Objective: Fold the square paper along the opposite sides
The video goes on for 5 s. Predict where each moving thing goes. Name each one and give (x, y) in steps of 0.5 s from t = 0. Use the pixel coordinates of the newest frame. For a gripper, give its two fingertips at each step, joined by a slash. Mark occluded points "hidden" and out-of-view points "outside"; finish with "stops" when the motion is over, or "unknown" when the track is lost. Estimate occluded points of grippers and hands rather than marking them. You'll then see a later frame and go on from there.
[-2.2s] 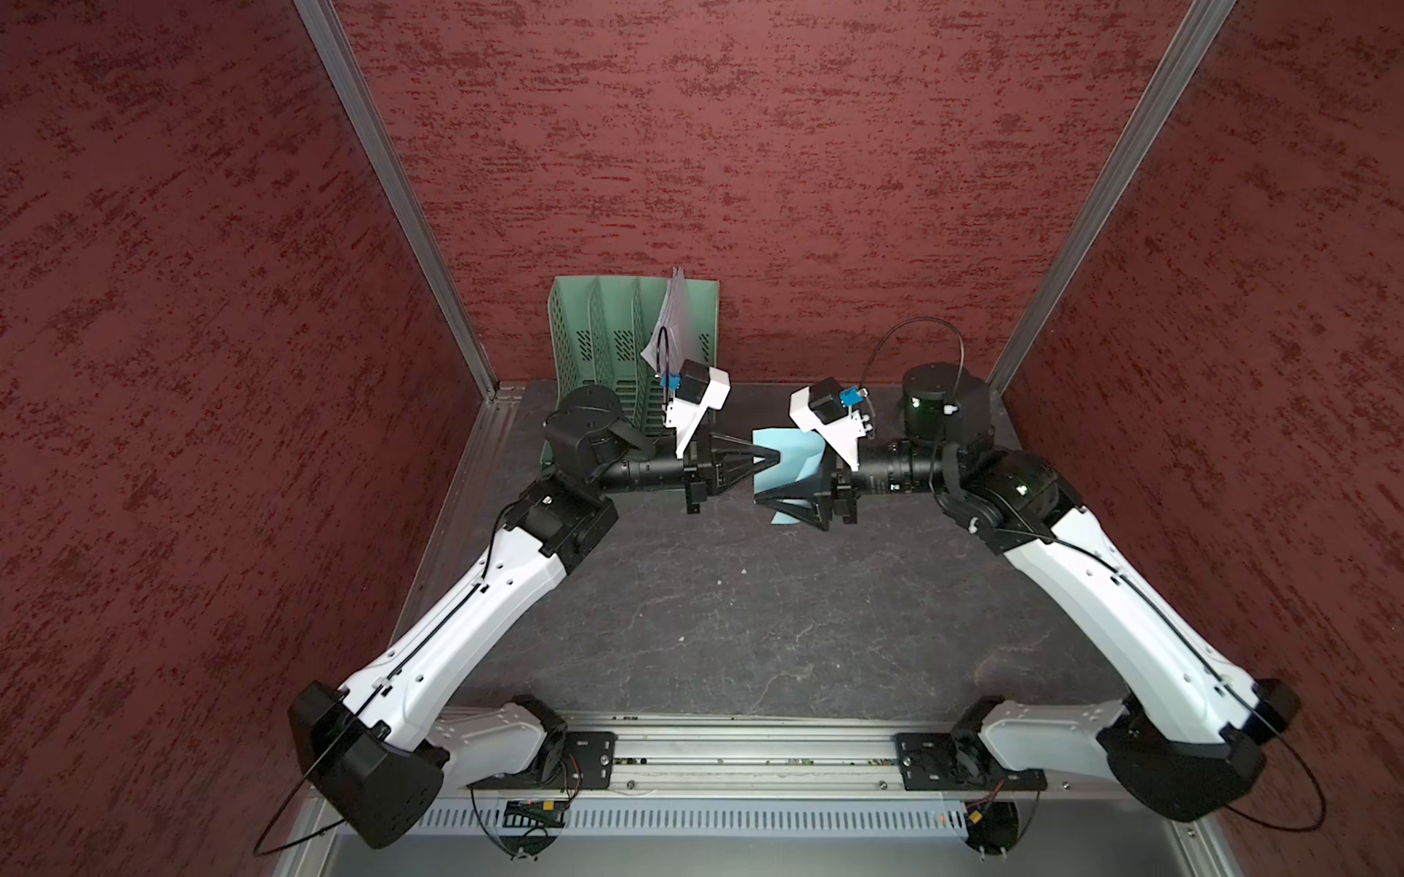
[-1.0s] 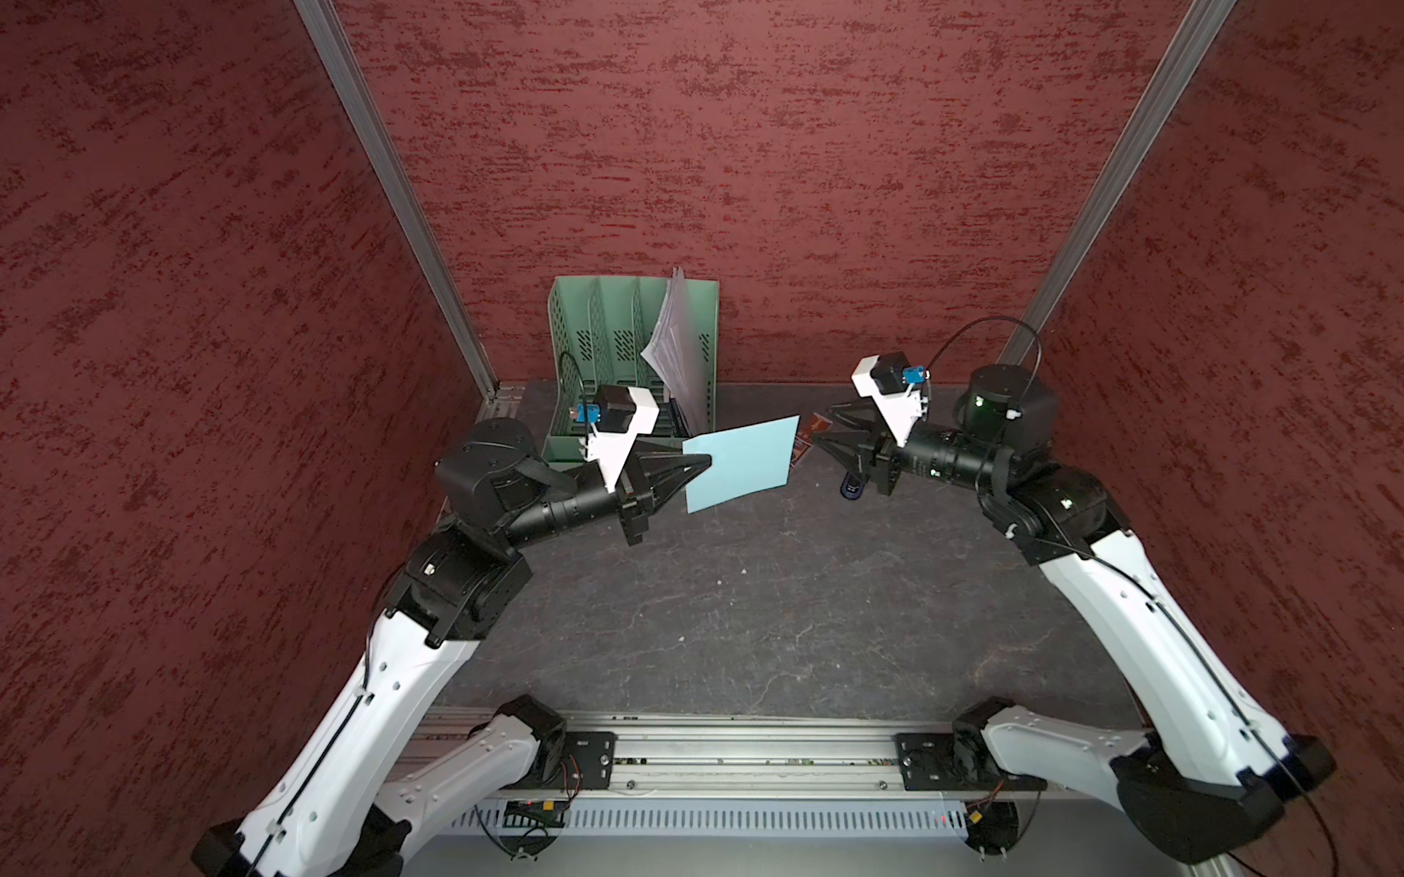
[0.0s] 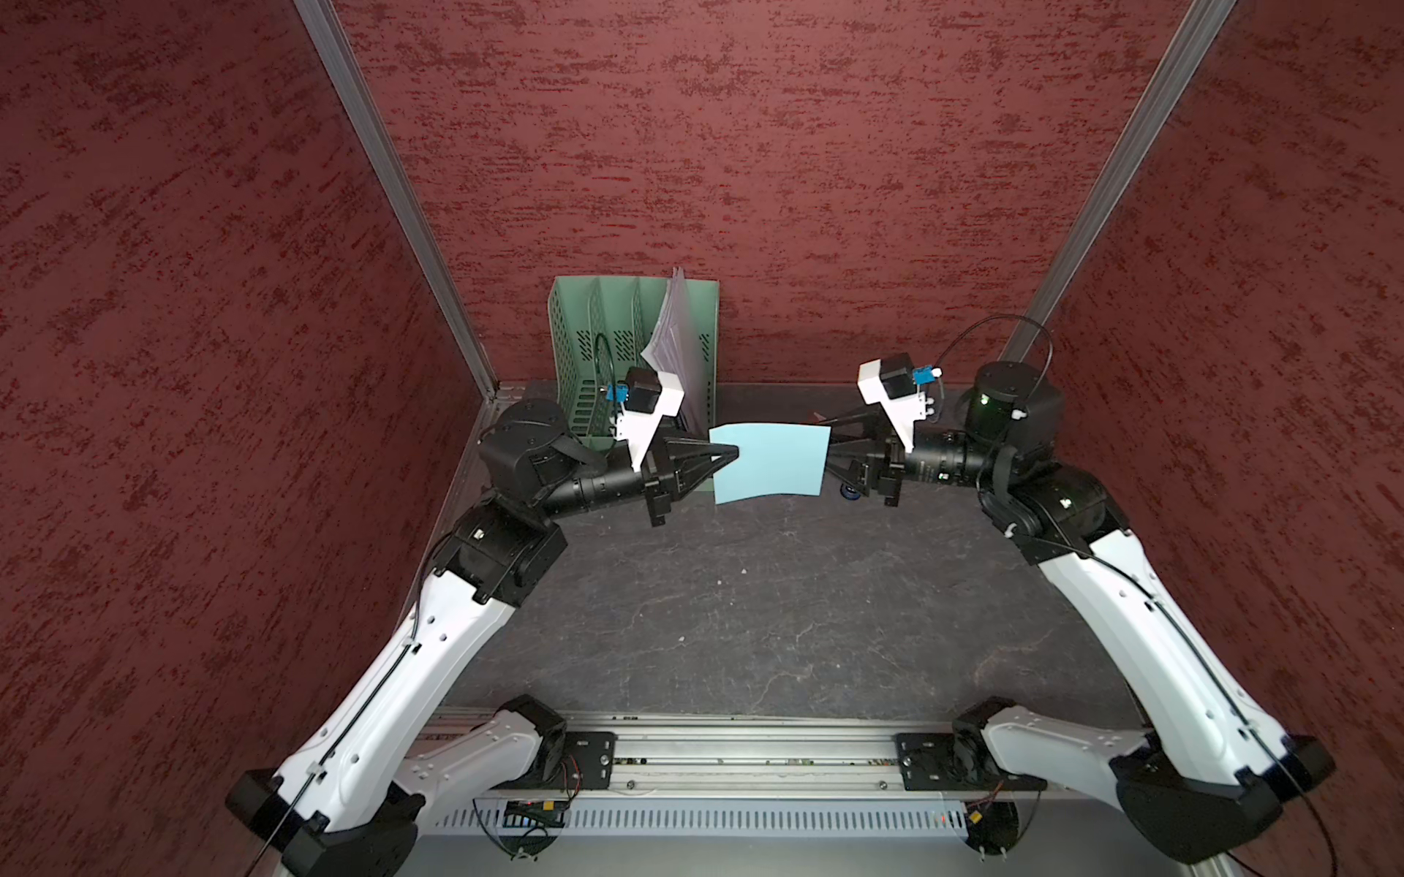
robot's right gripper: (803, 453)/(808, 432) (800, 460)/(802, 439) (797, 465)/(798, 443) (781, 474)/(781, 451) (779, 479)/(779, 451) (776, 479)/(776, 447) (770, 484)/(769, 450) (767, 483)/(766, 447) stops

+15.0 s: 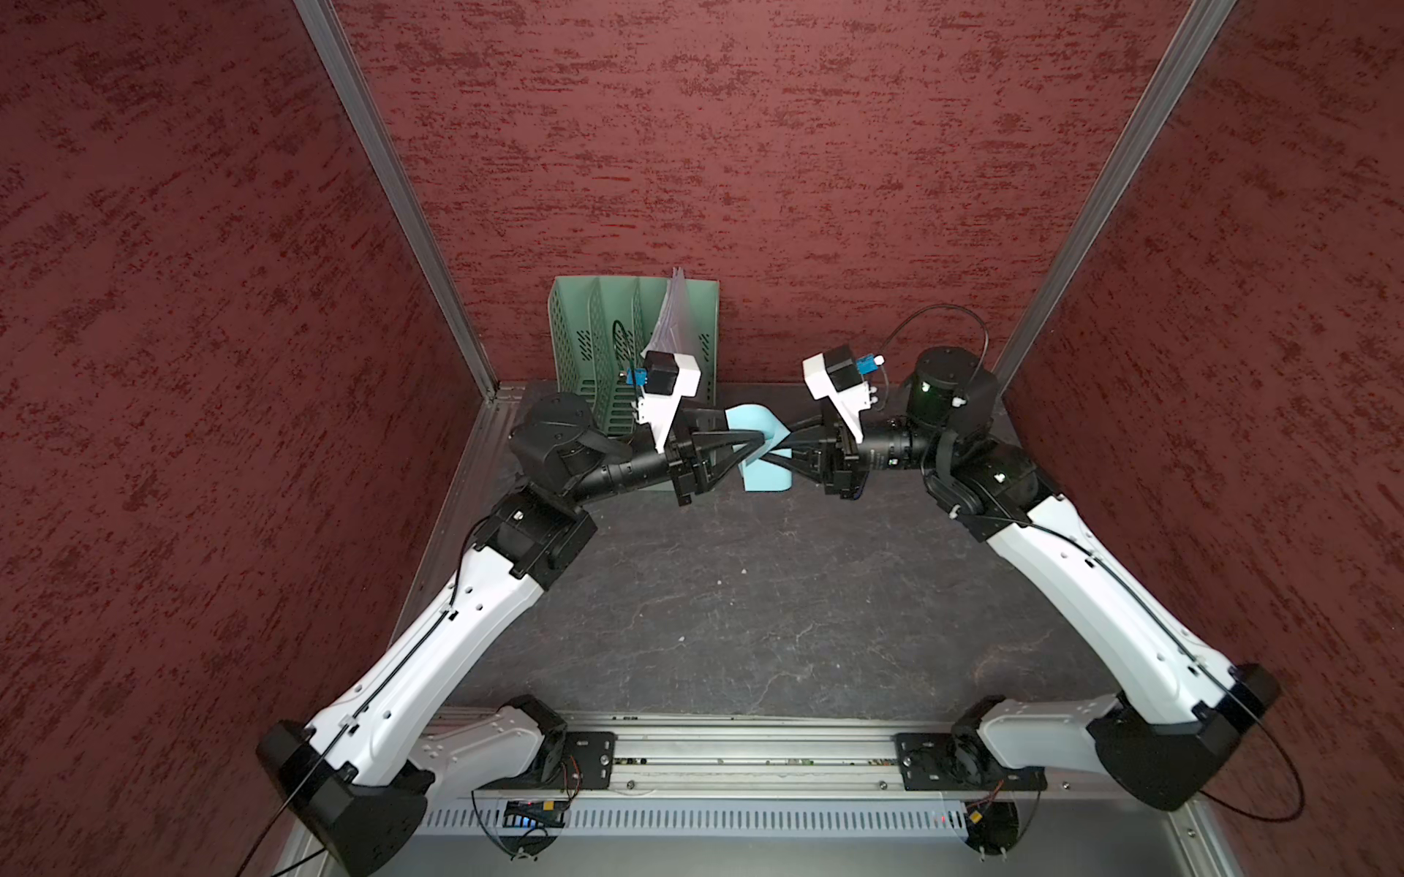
light blue square paper: (761, 447) (759, 441) (759, 441) (758, 441) (757, 440) (756, 438) (755, 435) (758, 432) (752, 434) (750, 469) (751, 494)
robot's left gripper: (754, 420)/(764, 441) (728, 414)/(757, 463) (716, 417)/(742, 470) (732, 416)/(755, 466) (753, 425)/(769, 463) (758, 437)/(764, 453) (759, 445)/(760, 449) (758, 444)/(758, 444) (748, 441)/(749, 442) (744, 481)/(744, 482) (741, 507)/(741, 507)
robot's right gripper: (752, 449)/(752, 443) (752, 444)/(751, 438) (751, 445)/(751, 439) (751, 443)/(750, 438) (750, 443)/(750, 438) (750, 440)/(750, 434) (750, 435)/(750, 429) (750, 444)/(750, 423) (759, 457)/(763, 423) (776, 465)/(782, 430) (793, 492)/(796, 456)

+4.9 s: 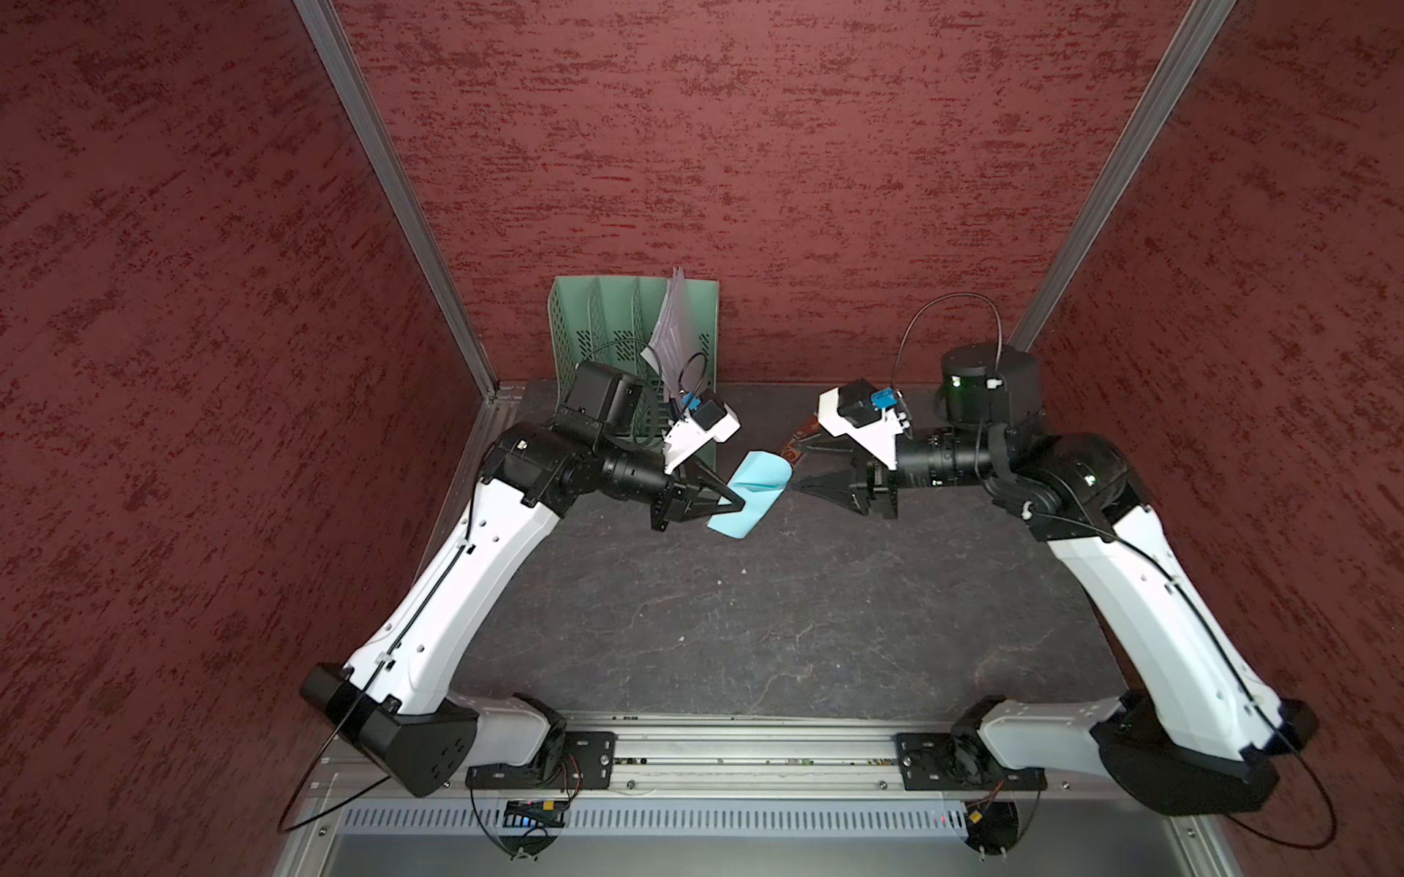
robot's right gripper: (792, 485)/(796, 448) (794, 507)/(791, 474) (780, 509)/(777, 480) (781, 505)/(779, 484) (778, 496)/(778, 496) (775, 486)/(775, 485) (777, 484)/(777, 483) (776, 482)/(776, 481) (775, 483)/(775, 481) (774, 505)/(775, 456) (783, 492)/(797, 418)

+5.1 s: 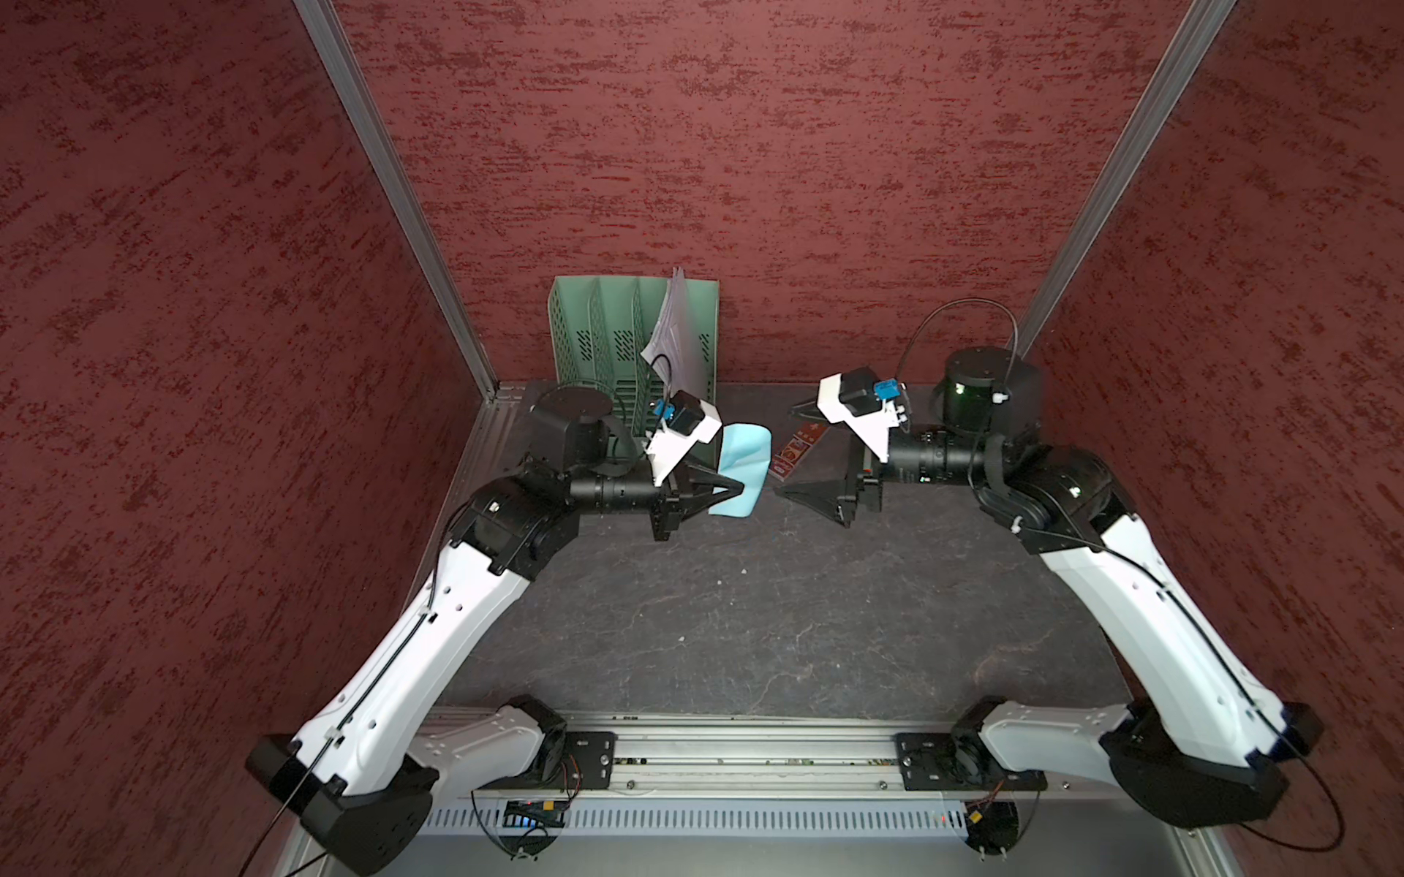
robot's right gripper: (775, 488)/(788, 415) (757, 481)/(758, 429) (761, 465)/(758, 432) (758, 448)/(757, 435) (757, 436)/(757, 435) (757, 439)/(758, 422) (759, 430)/(759, 429) (759, 428)/(759, 427) (761, 440)/(762, 420) (764, 445)/(764, 434) (761, 448)/(761, 434)

